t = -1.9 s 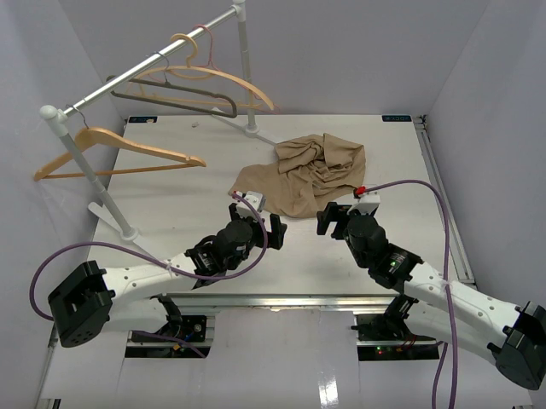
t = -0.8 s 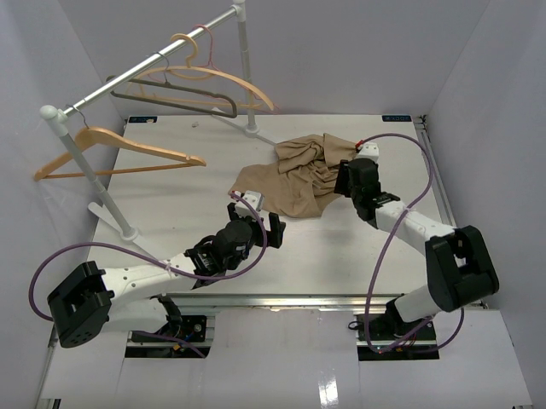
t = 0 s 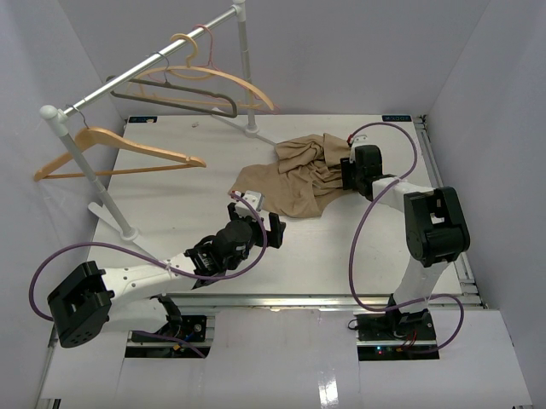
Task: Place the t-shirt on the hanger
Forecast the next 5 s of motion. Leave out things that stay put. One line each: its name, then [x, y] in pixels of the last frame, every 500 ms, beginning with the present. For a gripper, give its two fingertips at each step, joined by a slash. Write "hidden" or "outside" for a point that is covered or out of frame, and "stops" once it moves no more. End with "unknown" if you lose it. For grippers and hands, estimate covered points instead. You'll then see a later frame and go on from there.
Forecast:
tan t-shirt: [304, 175] [300, 178] [296, 181] [294, 186] [293, 190] [293, 192] [288, 209] [288, 219] stops
robot's left gripper: [258, 215]/[284, 223] [260, 216]/[284, 224] [260, 215]/[282, 219] [274, 215]/[293, 220] [272, 221]/[290, 226] [276, 221]/[276, 221] [258, 208]/[258, 208] [247, 233]/[247, 233] [249, 230]/[249, 230] [250, 235]/[250, 235] [254, 238]/[254, 238]
robot's right gripper: [347, 180]/[360, 178] [345, 181]/[354, 180] [335, 210]/[335, 210] [318, 223]/[318, 223] [320, 223]/[320, 223] [322, 223]/[322, 223] [325, 213]/[325, 213] [303, 183]/[318, 178] [224, 149]/[236, 128] [179, 168]/[186, 141] [167, 167]/[174, 139]

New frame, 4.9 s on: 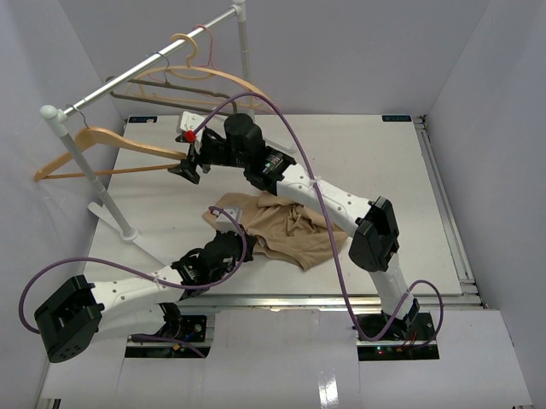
wooden hanger with metal hook: [111, 153] [110, 151] [109, 153] [113, 144] [120, 132] [137, 131] [157, 140] [233, 158] [296, 189] [316, 210] [314, 225]
robot's left gripper: [254, 238]/[254, 238] [254, 237]/[254, 237] [254, 237]/[254, 237] [254, 237]/[254, 237] [253, 236]/[253, 236] [251, 236]/[251, 236] [251, 235]/[251, 235] [248, 233]/[248, 233] [243, 212]/[243, 212] [238, 206]/[238, 206] [237, 205]/[237, 205]
robot's right gripper: [168, 169]/[175, 141] [162, 170]/[169, 145] [162, 168]/[166, 153] [164, 161]/[165, 158] [168, 151]/[169, 149] [182, 153]/[183, 151] [204, 161]/[205, 159] [260, 182]/[262, 180] [330, 228]/[333, 227] [345, 247]/[347, 245] [348, 265]/[350, 263]

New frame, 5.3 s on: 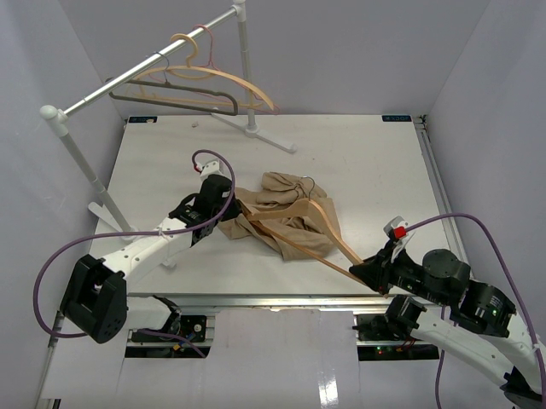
tan t-shirt: [282, 215] [278, 213] [259, 217] [252, 215] [248, 217] [249, 221] [250, 224] [251, 222] [244, 227] [236, 233] [230, 242]
wooden hanger with metal hook: [312, 233] [297, 225] [282, 213] [275, 215] [270, 219] [271, 224] [275, 227] [284, 224] [278, 230] [272, 236] [269, 243]
robot's left gripper: [237, 204]/[237, 204] [249, 197]/[249, 197] [255, 182]/[255, 182] [263, 179]/[263, 179] [272, 184]/[272, 184] [267, 190]/[275, 197] [265, 189]/[275, 203] [252, 191]/[259, 219] [253, 193]/[258, 221] [257, 207]/[259, 224] [260, 229]/[259, 235]
robot's right gripper: [350, 268]/[351, 266] [329, 259]/[331, 257] [318, 246]/[320, 244] [307, 250]/[308, 248] [302, 251]/[303, 249] [303, 255]/[304, 253] [304, 258]/[305, 255] [313, 255]/[314, 252] [312, 260]/[313, 257] [308, 267]/[308, 264] [305, 267]/[306, 264]

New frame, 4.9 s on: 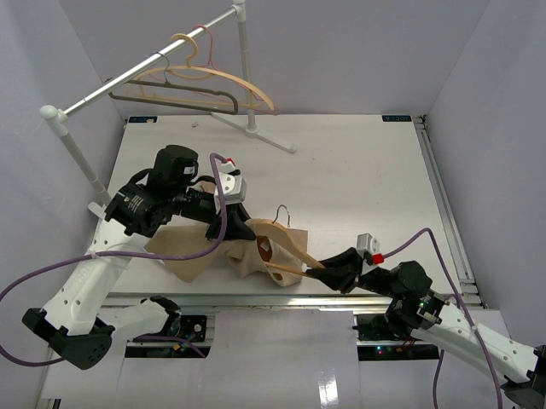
tan t-shirt: [228, 243] [237, 243] [235, 250] [235, 251] [235, 250] [235, 248] [236, 248] [236, 248] [236, 247] [238, 246] [241, 244]
wooden hanger with metal hook: [269, 244] [268, 240] [265, 238] [264, 221] [265, 216] [266, 215] [267, 215] [268, 215] [268, 219] [269, 224] [271, 225]
robot's left gripper: [259, 231]/[258, 236] [267, 226]/[267, 233] [266, 226]/[266, 230] [256, 212]/[259, 215] [255, 208]/[258, 211] [257, 207]/[259, 209] [258, 208]/[260, 211] [258, 208]/[261, 211] [256, 212]/[259, 215] [255, 220]/[257, 224] [253, 225]/[255, 229]
robot's right gripper: [306, 268]/[306, 265] [302, 268]/[302, 264] [312, 244]/[324, 228] [305, 223]/[314, 215] [289, 240]/[293, 237] [278, 254]/[285, 249] [269, 262]/[277, 255] [274, 261]/[275, 260] [303, 245]/[303, 245] [328, 230]/[328, 230] [340, 222]/[340, 222]

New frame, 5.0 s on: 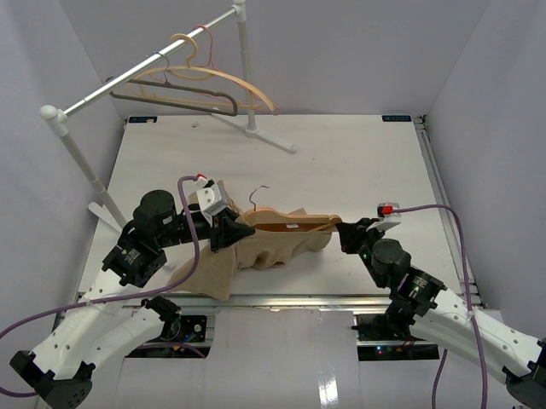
tan t-shirt: [241, 244] [245, 243] [258, 244] [269, 252] [272, 258] [271, 258] [282, 249] [297, 242] [303, 230] [307, 224] [310, 218]
wooden hanger with metal hook: [271, 225] [273, 226] [276, 229] [281, 239] [284, 243] [284, 243] [293, 230] [306, 216] [313, 208] [317, 203] [321, 200]
robot's left gripper: [253, 224]/[255, 229] [253, 226]/[254, 230] [266, 223]/[267, 227] [277, 239]/[277, 242] [277, 242]/[277, 246] [277, 240]/[277, 244] [263, 209]/[266, 217] [244, 207]/[250, 213] [228, 200]/[236, 204] [230, 196]/[230, 196] [221, 186]/[239, 194]
robot's right gripper: [339, 223]/[339, 223] [348, 215]/[348, 215] [323, 205]/[323, 205] [313, 230]/[318, 223] [291, 237]/[296, 222] [282, 229]/[283, 227] [295, 217]/[296, 215] [309, 204]/[311, 202] [321, 190]/[322, 187] [332, 177]/[334, 175] [340, 183]/[341, 180]

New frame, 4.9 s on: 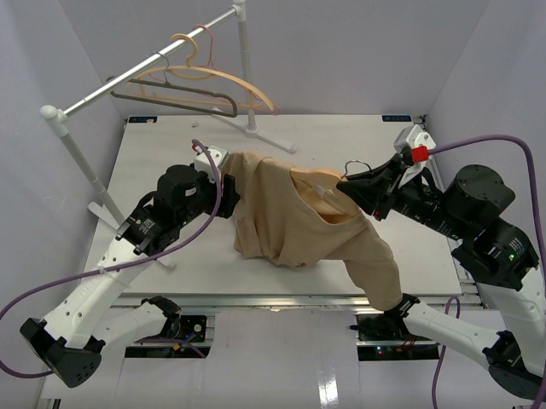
tan t-shirt: [310, 218] [313, 222] [312, 236] [309, 249] [300, 253] [291, 257] [279, 254] [269, 249] [263, 249] [257, 248] [255, 248]
wooden hanger with metal hook: [321, 199] [324, 202] [317, 215] [307, 228] [294, 230] [285, 232] [275, 225] [267, 219] [262, 217] [257, 216] [252, 216]
robot's left gripper: [219, 187]/[238, 195] [224, 186]/[224, 186] [212, 191]/[220, 193] [236, 180]/[248, 196] [276, 203]/[278, 218] [280, 221]/[279, 227] [275, 218]/[275, 220] [259, 210]/[260, 212] [248, 210]/[249, 212] [244, 209]/[245, 211] [238, 204]/[240, 206]
robot's right gripper: [338, 182]/[340, 179] [345, 184]/[347, 181] [345, 175]/[348, 173] [314, 211]/[315, 209] [297, 220]/[298, 217] [289, 215]/[290, 212] [297, 211]/[305, 196] [328, 217]/[345, 207] [329, 222]/[346, 213] [331, 213]/[331, 213] [339, 210]/[339, 210]

